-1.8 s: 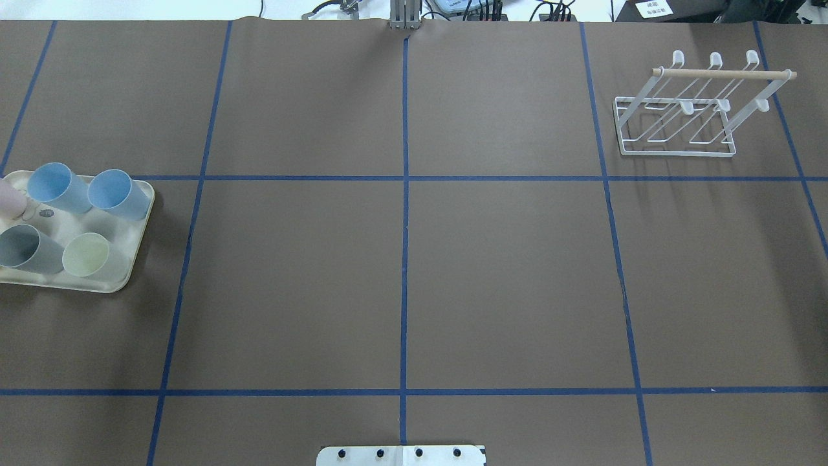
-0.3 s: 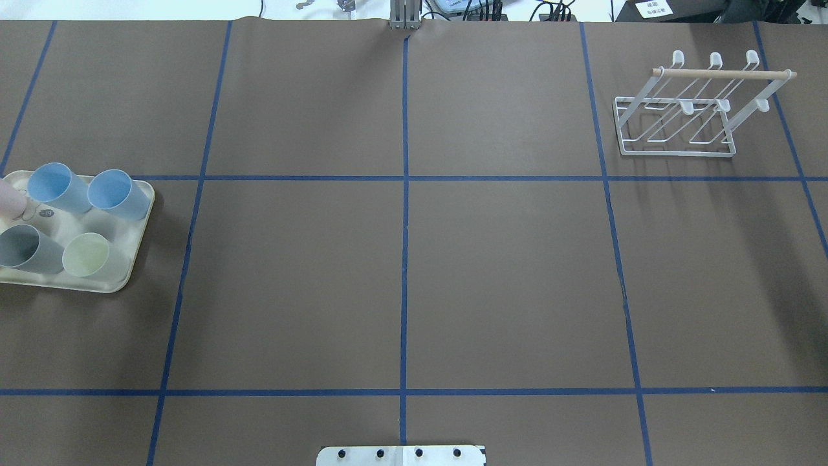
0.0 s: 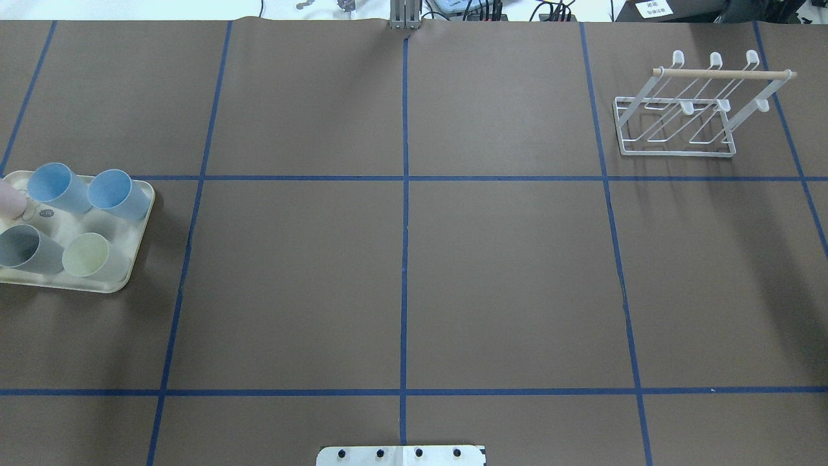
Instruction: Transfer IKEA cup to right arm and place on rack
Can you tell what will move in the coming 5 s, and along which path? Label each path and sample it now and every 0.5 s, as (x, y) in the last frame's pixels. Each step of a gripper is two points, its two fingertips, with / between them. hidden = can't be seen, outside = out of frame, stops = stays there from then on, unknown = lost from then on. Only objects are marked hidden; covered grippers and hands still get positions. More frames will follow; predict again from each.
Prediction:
yellow cup: hidden hidden hidden hidden hidden hidden hidden hidden (4, 101) (65, 99) (166, 97)
robot's left gripper: outside outside outside outside outside outside outside outside outside (44, 106)/(46, 105) (169, 118)/(169, 116)
robot's right gripper: outside outside outside (820, 130)/outside (811, 128)/outside (792, 113)/outside (758, 108)/(800, 117) (723, 108)/(765, 117) (685, 104)/(731, 114) (639, 92)/(685, 101) (576, 84)/(622, 99)

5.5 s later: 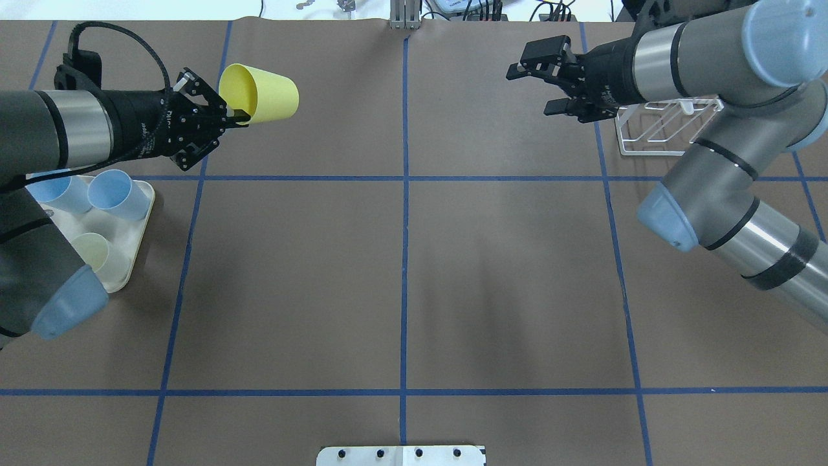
yellow cup: (259, 95) (264, 69) (282, 62) (307, 67) (331, 73) (350, 80) (361, 88) (370, 93) (406, 55) (481, 13) (590, 4)
robot's left gripper: (247, 119)/(247, 117) (273, 102)/(272, 100) (267, 74)/(266, 72) (311, 90)/(310, 88) (336, 107)/(335, 105) (350, 112)/(349, 110) (363, 121)/(362, 119) (370, 128)/(365, 113) (366, 153)/(341, 91) (359, 155)/(346, 99) (336, 162)/(350, 121)
robot's right gripper: (510, 77)/(544, 109) (444, 64)/(466, 111) (387, 55)/(407, 110) (368, 53)/(389, 109) (366, 47)/(385, 106) (367, 48)/(385, 107) (366, 50)/(384, 107) (368, 57)/(381, 100) (395, 20)/(406, 65) outside outside

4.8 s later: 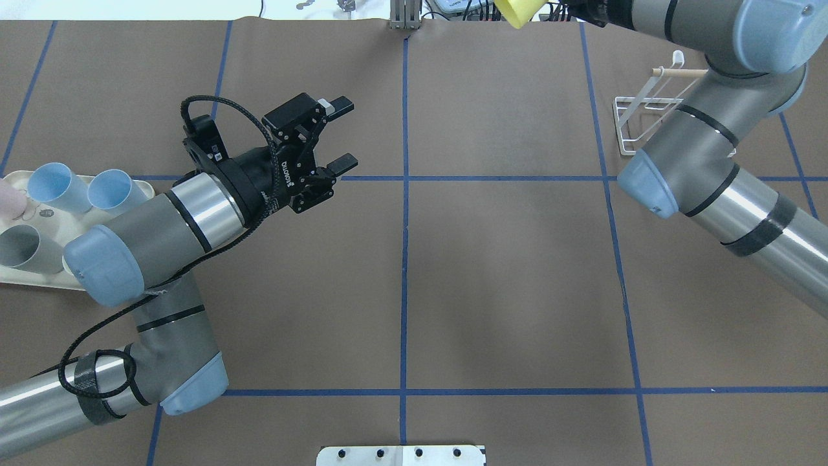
yellow cup: (520, 4) (663, 5) (725, 28) (792, 69) (793, 79) (788, 85) (783, 89) (778, 89) (779, 92) (773, 103) (760, 119)
robot's left gripper: (351, 156)/(352, 109) (322, 166)/(346, 131) (313, 172)/(344, 139) (313, 174)/(344, 142) (310, 176)/(341, 144) (308, 179)/(339, 147) stops
robot's right gripper: outside outside (735, 3)/(776, 7) (787, 44)/outside (773, 65)/(819, 65) (770, 68)/(816, 68) (766, 70)/(811, 70) (759, 70)/(804, 69) (761, 73)/(805, 72) (762, 77)/(806, 76) (757, 82)/(816, 82)

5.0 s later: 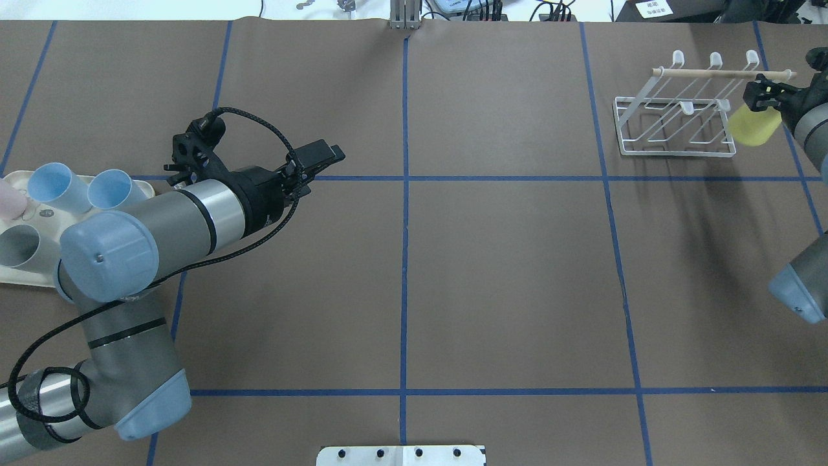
grey cup: (30, 250) (30, 250) hidden (30, 250) (30, 250) (30, 250) (30, 250) (30, 250) (24, 249) (18, 249) (6, 242)
robot's left gripper: (309, 184)/(340, 153) (310, 182)/(341, 151) (260, 162)/(293, 129) (114, 148)/(157, 126) outside/(29, 154) outside outside outside/(1, 233) outside/(20, 251) (3, 258)/(6, 258) outside
robot's right gripper: (758, 82)/(816, 82) (763, 68)/(821, 69) (775, 34)/outside (746, 18)/(792, 37) (635, 44)/(668, 81) (549, 79)/(580, 117) (521, 101)/(553, 136) (516, 106)/(548, 140) stops

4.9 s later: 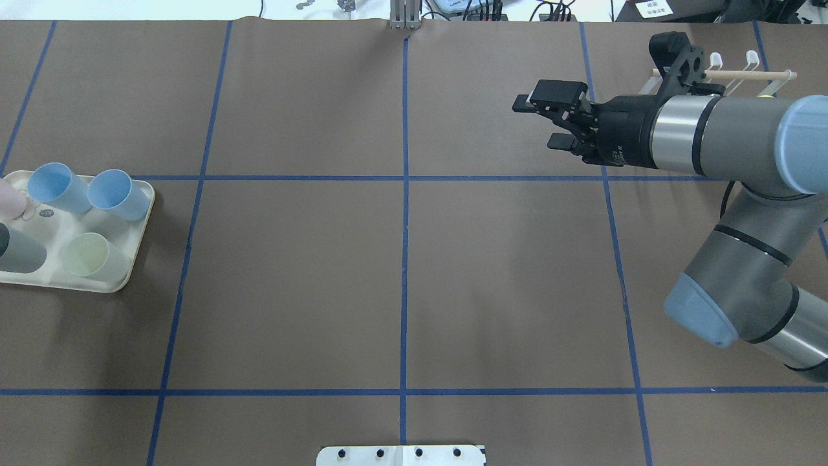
grey cup: (13, 249) (20, 196) (42, 135) (78, 84) (170, 72) (241, 83) (313, 94) (365, 102) (397, 108) (412, 121) (428, 134)
robot's left gripper: outside outside outside (75, 96)/(76, 95) (208, 105)/(208, 104) (299, 119)/(299, 118) (342, 130)/(342, 129) (364, 140)/(364, 138) (395, 144)/(395, 142) (405, 156)/(405, 154) (419, 167)/(419, 165)
robot's right gripper: (516, 106)/(548, 140) (516, 106)/(548, 140) (516, 106)/(547, 140) (514, 100)/(542, 138) (513, 94)/(533, 138) (507, 94)/(522, 142) (483, 103)/(490, 156) (468, 94)/(467, 153) (450, 89)/(450, 148) stops

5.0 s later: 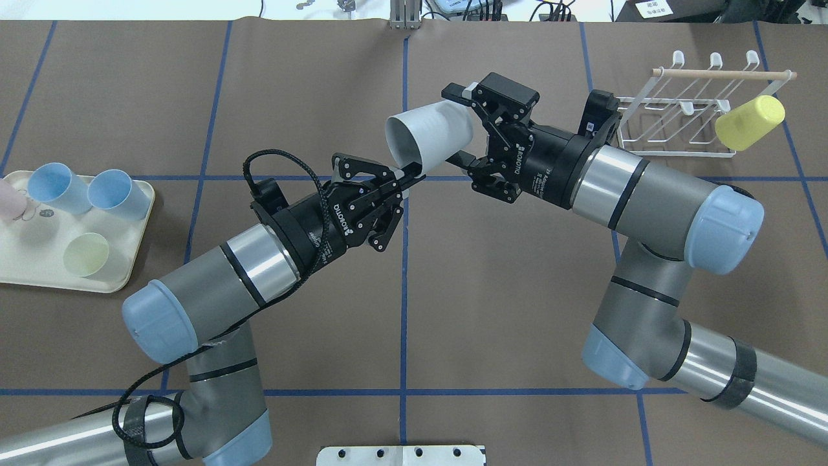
grey cup: (430, 135) (439, 146) (438, 145) (497, 112) (555, 78) (599, 53) (715, 67) (783, 83) (777, 93) (761, 90) (747, 87)
robot's left gripper: (421, 169)/(421, 167) (434, 179)/(433, 178) (434, 187)/(426, 159) (428, 204)/(412, 145) (418, 191)/(408, 136) (400, 174)/(419, 129) (366, 157)/(397, 114) (340, 157)/(374, 115) (329, 165)/(363, 124) stops
robot's right gripper: (445, 92)/(446, 150) (434, 100)/(435, 146) (430, 102)/(432, 143) (443, 86)/(445, 126) (501, 33)/(509, 70) (621, 13)/(638, 39) (731, 30)/(760, 45) (793, 53)/outside (753, 70)/(797, 71) (731, 65)/(773, 66) (719, 64)/(761, 64)

